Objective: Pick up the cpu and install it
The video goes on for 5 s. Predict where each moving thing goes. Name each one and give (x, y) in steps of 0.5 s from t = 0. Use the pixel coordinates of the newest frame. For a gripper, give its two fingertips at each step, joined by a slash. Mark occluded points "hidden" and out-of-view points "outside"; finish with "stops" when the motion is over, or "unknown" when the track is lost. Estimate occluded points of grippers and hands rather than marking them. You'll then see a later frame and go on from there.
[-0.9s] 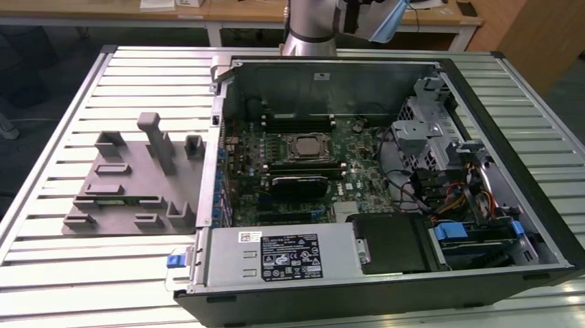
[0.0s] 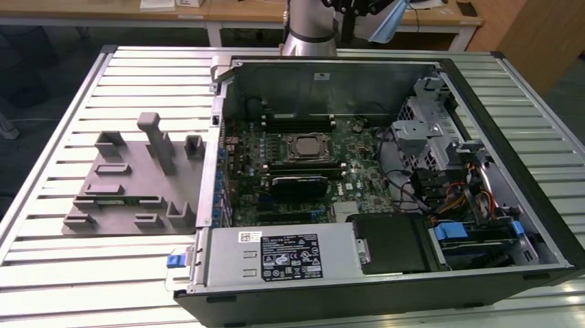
gripper: (347, 49)/(347, 49) (346, 52)/(346, 52) (346, 55)/(345, 55) (345, 59)/(344, 59) (344, 62)/(344, 62) (343, 65)/(343, 65) (343, 69)/(342, 69) (342, 72)/(341, 72) (341, 77)/(340, 77) (339, 82)/(339, 82) (338, 88)/(338, 88)

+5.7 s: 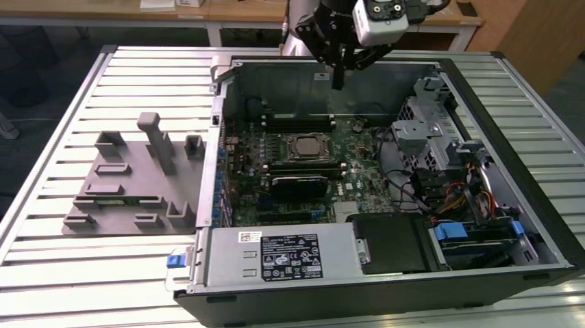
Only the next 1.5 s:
gripper: (337, 95)/(337, 95) (334, 103)/(334, 103) (330, 107)/(330, 107) (330, 109)/(329, 109)

